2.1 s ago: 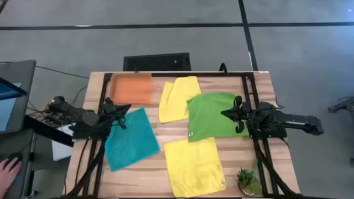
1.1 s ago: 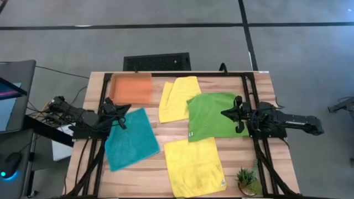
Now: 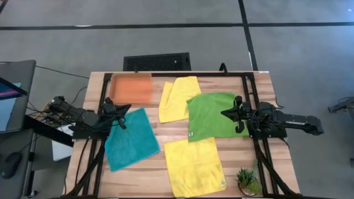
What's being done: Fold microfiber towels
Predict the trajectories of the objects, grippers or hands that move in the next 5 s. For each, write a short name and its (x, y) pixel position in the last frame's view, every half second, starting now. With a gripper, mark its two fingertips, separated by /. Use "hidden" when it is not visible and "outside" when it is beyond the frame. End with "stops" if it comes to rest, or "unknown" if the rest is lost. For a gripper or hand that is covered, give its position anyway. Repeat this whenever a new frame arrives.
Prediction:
robot's left gripper: (132, 105)/(132, 105) (132, 105)/(132, 105) (131, 105)/(131, 105) (129, 104)/(129, 104) (137, 98)/(137, 98) (166, 107)/(166, 107) (180, 117)/(180, 117) stops
robot's right gripper: (221, 113)/(221, 111) (221, 113)/(221, 111) (222, 111)/(222, 110) (227, 99)/(227, 98) (229, 104)/(229, 104) (241, 120)/(241, 120) (245, 126)/(245, 126) (243, 129)/(244, 126) (242, 134)/(245, 126) (244, 138)/(246, 130) (243, 141)/(244, 133)

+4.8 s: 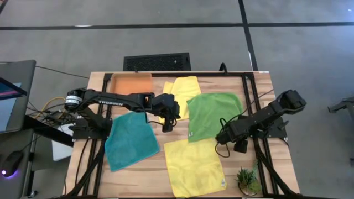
green microfiber towel: (216, 116) (216, 116) (216, 115) (215, 115) (213, 113) (211, 111) stops
robot's left gripper: (180, 117)/(180, 117) (180, 117)/(180, 117) (180, 117)/(180, 117) (180, 117)/(180, 117) (179, 118)/(179, 118) (181, 116)/(181, 117) (187, 126)/(187, 131) (190, 139)/(189, 144) stops
robot's right gripper: (244, 140)/(245, 132) (244, 141)/(246, 133) (244, 137)/(246, 130) (240, 131)/(240, 131) (231, 125)/(231, 124) (224, 113)/(224, 113) (221, 104)/(221, 103) (223, 100)/(223, 100) stops

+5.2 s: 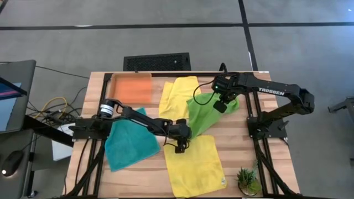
green microfiber towel: (209, 111) (209, 110) (210, 109) (208, 114) (206, 121) (207, 122) stops
robot's left gripper: (190, 137)/(190, 140) (187, 132)/(187, 132) (182, 117)/(182, 117) (176, 128)/(176, 128) (169, 139)/(169, 139) (170, 135)/(170, 135) (174, 119)/(174, 119) (177, 114)/(177, 114) (178, 111)/(178, 111) (177, 109)/(179, 113) (181, 123)/(181, 129)
robot's right gripper: (223, 99)/(223, 99) (225, 101)/(225, 100) (229, 114)/(229, 114) (232, 130)/(232, 130) (235, 137)/(235, 137) (233, 134)/(233, 134) (236, 123)/(236, 122) (235, 120)/(235, 119) (233, 117)/(234, 116) (233, 119)/(234, 114) (228, 117)/(230, 110)

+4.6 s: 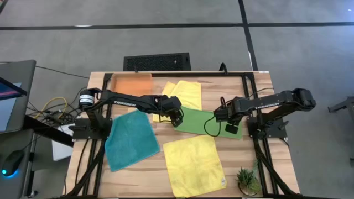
green microfiber towel: (209, 123) (209, 123) (209, 123) (209, 123) (209, 123) (213, 124) (218, 125) (222, 126) stops
robot's left gripper: (177, 111)/(180, 115) (181, 124)/(181, 130) (181, 125)/(180, 131) (179, 126)/(178, 132) (179, 124)/(179, 124) (191, 121)/(191, 121) (205, 121)/(205, 121) (216, 121)/(216, 121) (221, 122)/(221, 122) (226, 122)/(226, 122) (230, 121)/(230, 121)
robot's right gripper: (233, 119)/(235, 114) (227, 116)/(229, 110) (227, 114)/(230, 108) (227, 113)/(230, 107) (227, 112)/(230, 107) (229, 111)/(232, 106) (232, 110)/(235, 104) (234, 109)/(236, 104) (238, 111)/(240, 106) stops

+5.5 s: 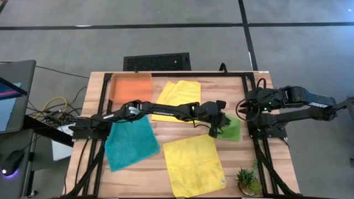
robot's left gripper: (231, 121)/(231, 123) (233, 120)/(232, 126) (225, 122)/(224, 127) (226, 124)/(224, 130) (226, 117)/(225, 123) (210, 106)/(210, 112) (199, 100)/(200, 106) (203, 116)/(205, 120) (208, 124)/(211, 127) stops
robot's right gripper: (238, 111)/(240, 106) (238, 111)/(240, 106) (238, 111)/(240, 106) (239, 119)/(240, 114) (240, 120)/(240, 115) (234, 120)/(234, 115) (225, 127)/(227, 123) (227, 125)/(228, 121) (229, 123)/(231, 118) stops

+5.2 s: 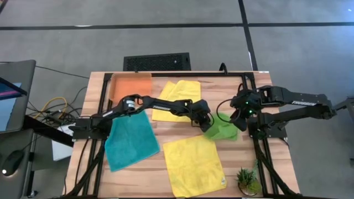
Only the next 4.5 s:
green microfiber towel: (221, 127) (214, 124) (207, 121) (205, 123) stops
robot's left gripper: (209, 123)/(209, 123) (203, 113)/(203, 113) (204, 112)/(204, 112) (194, 115)/(194, 115) (189, 115)/(189, 115) (188, 109)/(191, 112) (183, 99)/(187, 103) stops
robot's right gripper: (229, 122)/(231, 117) (228, 120)/(229, 115) (227, 120)/(228, 114) (226, 119)/(227, 114) (226, 119)/(227, 113) (226, 119)/(227, 114) (222, 121)/(226, 118) (220, 128)/(223, 124) stops

